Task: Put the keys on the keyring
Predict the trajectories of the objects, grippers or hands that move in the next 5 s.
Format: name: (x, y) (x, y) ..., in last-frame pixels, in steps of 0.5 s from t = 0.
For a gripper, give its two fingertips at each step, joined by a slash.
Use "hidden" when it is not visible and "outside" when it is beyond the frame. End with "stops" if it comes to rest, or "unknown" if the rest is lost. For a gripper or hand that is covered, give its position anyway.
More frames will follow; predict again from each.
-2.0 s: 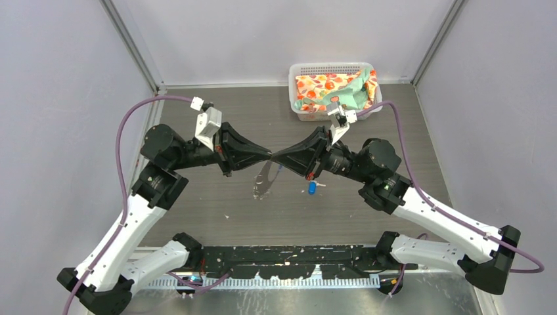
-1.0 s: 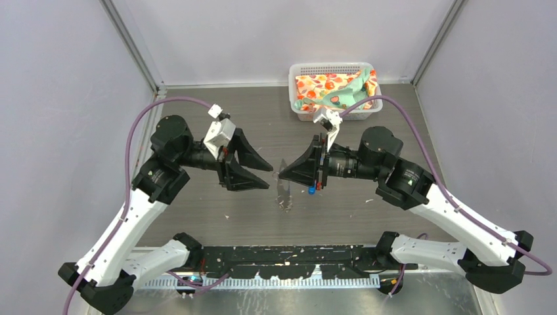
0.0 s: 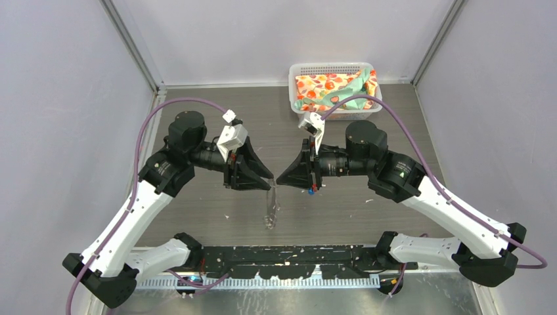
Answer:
large metal keyring plate: (272, 204) (282, 206) (268, 223) (268, 223) (268, 223) (268, 223) (268, 222) (267, 206) (268, 162) (285, 185) (285, 187)
robot's left gripper: (273, 178)/(271, 187) (274, 181)/(273, 183) (258, 177)/(258, 183) (243, 214)/(236, 227) (242, 209)/(241, 219) (244, 213)/(244, 218) (244, 216)/(243, 217) (255, 186)/(255, 187) (273, 167)/(273, 168) (279, 155)/(279, 156) (284, 165)/(284, 165)
robot's right gripper: (277, 180)/(277, 180) (275, 180)/(275, 180) (284, 184)/(286, 179) (295, 206)/(303, 199) (299, 199)/(308, 192) (301, 197)/(309, 191) (301, 196)/(309, 191) (303, 190)/(311, 185) (306, 163)/(315, 156) (302, 175)/(309, 163) (299, 173)/(304, 158)

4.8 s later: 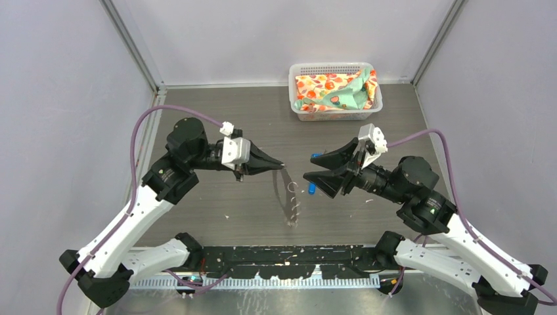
large metal keyring plate: (285, 194) (285, 173) (285, 204) (289, 199) (291, 184) (289, 185) (293, 187) (292, 198) (291, 192) (294, 195) (290, 197)
robot's left gripper: (282, 165)/(282, 165) (283, 171)/(282, 172) (282, 177)/(282, 178) (288, 170)/(288, 171) (290, 169)/(289, 170) (289, 170)/(289, 171) (288, 164)/(286, 176) (287, 175)/(286, 182) (289, 180)/(287, 187) (284, 181)/(283, 184) (286, 174)/(283, 185)
robot's right gripper: (302, 173)/(309, 159) (299, 175)/(304, 158) (300, 177)/(303, 158) (291, 173)/(295, 157) (289, 175)/(291, 161) (290, 171)/(290, 171) (292, 172)/(292, 172) (294, 177)/(294, 177) stops

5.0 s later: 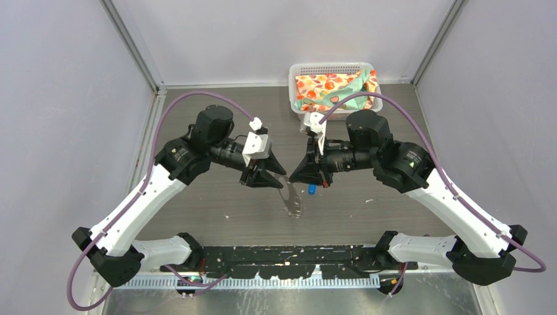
large metal keyring plate: (290, 197) (289, 198) (290, 201) (289, 200) (289, 195) (294, 183) (292, 171) (295, 172) (299, 175) (301, 179) (298, 186)
robot's left gripper: (286, 175)/(283, 186) (287, 179)/(287, 180) (289, 183)/(287, 189) (290, 183)/(290, 183) (287, 181)/(287, 182) (294, 160)/(294, 161) (293, 156)/(293, 156) (292, 154)/(292, 155) (289, 160)/(289, 161) (287, 170)/(287, 171) (285, 184)/(285, 184)
robot's right gripper: (290, 178)/(290, 178) (289, 178)/(289, 178) (289, 179)/(289, 179) (289, 180)/(289, 178) (310, 187)/(321, 160) (304, 183)/(318, 158) (299, 171)/(304, 164) (305, 168)/(305, 168) (305, 172)/(305, 172) (306, 178)/(306, 177) (304, 184)/(305, 181)

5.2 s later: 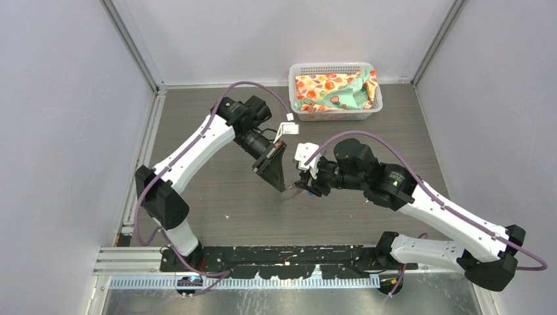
large metal keyring plate: (295, 191) (283, 225) (286, 228) (288, 230) (287, 230) (285, 231) (287, 228) (293, 215) (288, 208) stops
robot's left gripper: (284, 189)/(284, 190) (285, 189)/(285, 190) (264, 201)/(263, 202) (263, 195)/(262, 198) (263, 194)/(262, 197) (264, 192)/(263, 194) (264, 192)/(263, 194) (269, 192)/(268, 195) (277, 186)/(275, 195) (281, 185)/(279, 193) (282, 180)/(277, 197)
robot's right gripper: (297, 184)/(300, 175) (298, 189)/(304, 166) (307, 208)/(316, 189) (303, 208)/(318, 204) (302, 208)/(312, 208) (303, 212)/(310, 212) (307, 212)/(307, 212) (298, 200)/(298, 200) (292, 192)/(292, 192) (290, 194)/(290, 194) (287, 192)/(287, 192)

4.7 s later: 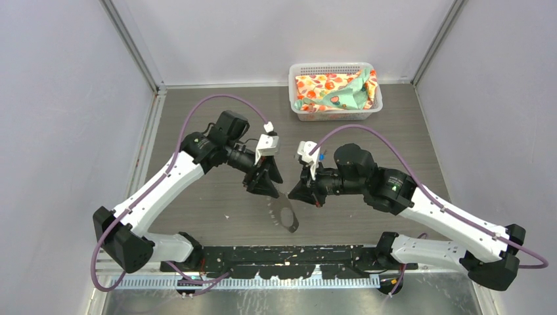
large metal keyring plate: (283, 212) (288, 211) (292, 209) (296, 203) (297, 191) hidden hidden (291, 171) (286, 165) (282, 160) (282, 160)
robot's left gripper: (282, 183)/(279, 195) (282, 183)/(278, 195) (280, 197)/(280, 197) (282, 189)/(279, 196) (273, 147)/(278, 167) (274, 161)/(282, 181) (273, 151)/(286, 169) (268, 154)/(280, 169) (269, 157)/(285, 175) (275, 155)/(287, 173) (277, 155)/(280, 157)
robot's right gripper: (289, 195)/(289, 195) (286, 191)/(286, 191) (286, 189)/(286, 189) (290, 190)/(290, 190) (296, 171)/(296, 171) (293, 148)/(293, 148) (285, 145)/(285, 145) stops

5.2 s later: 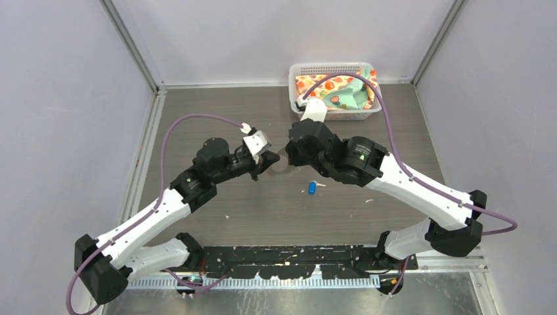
large metal keyring plate: (281, 161) (280, 162) (284, 175) (296, 200) (275, 192) (266, 184) (270, 174) (280, 170) (270, 174) (281, 179) (283, 189)
robot's left gripper: (278, 155)/(278, 156) (277, 159)/(277, 159) (276, 171)/(276, 174) (273, 166)/(274, 179) (272, 178)/(273, 190) (273, 180)/(274, 189) (270, 166)/(273, 176) (274, 166)/(276, 174) (274, 165)/(275, 168) (274, 168)/(275, 169) (280, 178)/(280, 178)
robot's right gripper: (289, 148)/(289, 148) (295, 157)/(295, 157) (294, 174)/(294, 174) (287, 182)/(287, 182) (285, 174)/(285, 174) (280, 170)/(280, 170) (277, 165)/(277, 165) (276, 165)/(276, 165) (275, 166)/(275, 166) (274, 164)/(278, 169) (291, 163)/(300, 159)

